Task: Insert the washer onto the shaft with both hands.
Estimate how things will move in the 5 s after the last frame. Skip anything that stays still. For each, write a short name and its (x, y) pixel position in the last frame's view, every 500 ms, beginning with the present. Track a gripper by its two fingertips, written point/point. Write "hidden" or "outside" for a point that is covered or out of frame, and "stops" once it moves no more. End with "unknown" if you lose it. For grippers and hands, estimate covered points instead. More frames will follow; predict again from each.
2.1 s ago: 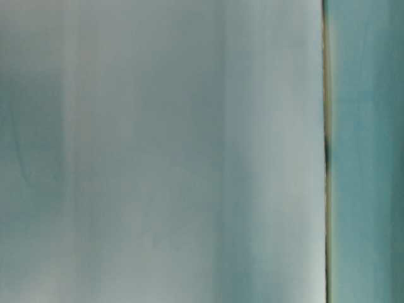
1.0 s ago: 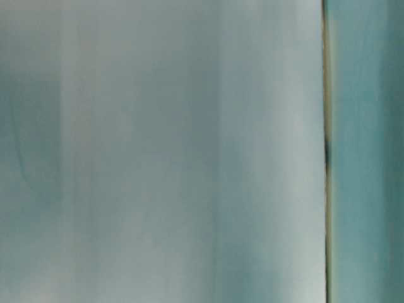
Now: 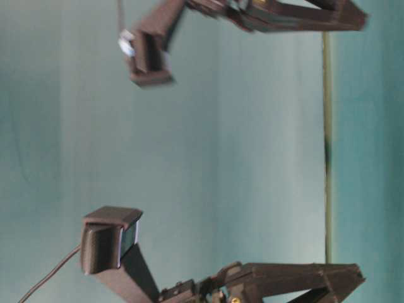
left gripper: (364, 278)/(360, 273) (381, 272)/(378, 267) (403, 296)/(387, 270) (403, 284)/(403, 265) (403, 286)/(403, 264) (403, 289)/(403, 264) (403, 289)/(403, 263) (403, 285)/(403, 265) (403, 278)/(403, 267) (403, 273)/(403, 268) (403, 273)/(403, 268)
right gripper: (366, 20)/(364, 23) (390, 31)/(387, 35) (403, 23)/(375, 43) (403, 14)/(401, 37) (403, 15)/(402, 38) (403, 17)/(403, 39) (403, 18)/(403, 39) (403, 20)/(403, 39) (403, 26)/(403, 38) (403, 32)/(403, 37) (403, 32)/(403, 37)

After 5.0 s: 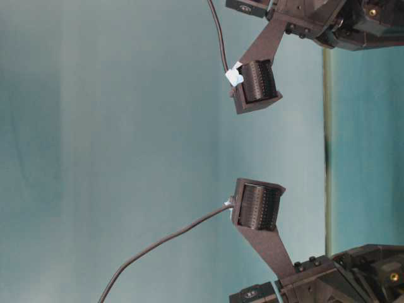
threaded metal shaft: hidden hidden hidden (389, 48) (380, 55) (382, 52) (397, 50) (402, 60) (395, 69) (384, 79) (376, 85)
silver ring washer: hidden hidden hidden (384, 239) (353, 221) (314, 194) (316, 165) (334, 142) (344, 129) (351, 119) (355, 117)
left gripper: (403, 273)/(403, 268) (403, 270)/(403, 266) (402, 262)/(400, 257) (395, 246)/(391, 241) (361, 220)/(355, 215) (321, 191)/(316, 188) (323, 159)/(318, 158) (341, 134)/(336, 134) (350, 120)/(345, 122) (357, 109)/(352, 111) (362, 106)/(357, 109)
right gripper: (403, 32)/(403, 37) (403, 27)/(403, 33) (403, 25)/(402, 31) (403, 29)/(398, 33) (396, 39)/(389, 41) (398, 35)/(393, 37) (403, 34)/(402, 36) (403, 47)/(403, 48) (403, 58)/(399, 57) (401, 66)/(391, 63) (395, 72)/(384, 67)

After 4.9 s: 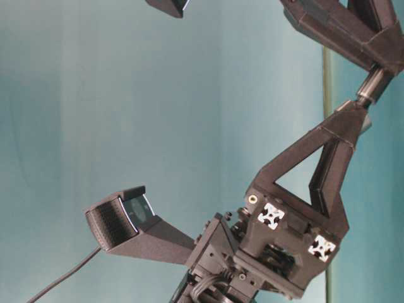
threaded metal shaft: (376, 85) (376, 88) (376, 88) (378, 89) (378, 93) (379, 92) (379, 92) (378, 94) (375, 98) stops
silver ring washer: (354, 117) (360, 114) (362, 111) (367, 110) (377, 97) (379, 96) (379, 96) (377, 98) (374, 100) stops
left gripper: (361, 106)/(356, 110) (367, 102)/(362, 107) (368, 101)/(363, 105) (373, 99)/(368, 104) (383, 84)/(378, 89) (385, 83)/(380, 88) (385, 83)/(380, 88) (383, 84)/(379, 90) (368, 101)/(360, 107) (340, 157)/(324, 157) (312, 239)/(299, 224)
right gripper: (395, 72)/(384, 67) (395, 74)/(384, 69) (396, 76)/(385, 71) (397, 77)/(386, 72) (395, 85)/(384, 80) (396, 83)/(386, 78) (396, 83)/(386, 78) (395, 85)/(385, 80) (395, 88)/(384, 82) stops

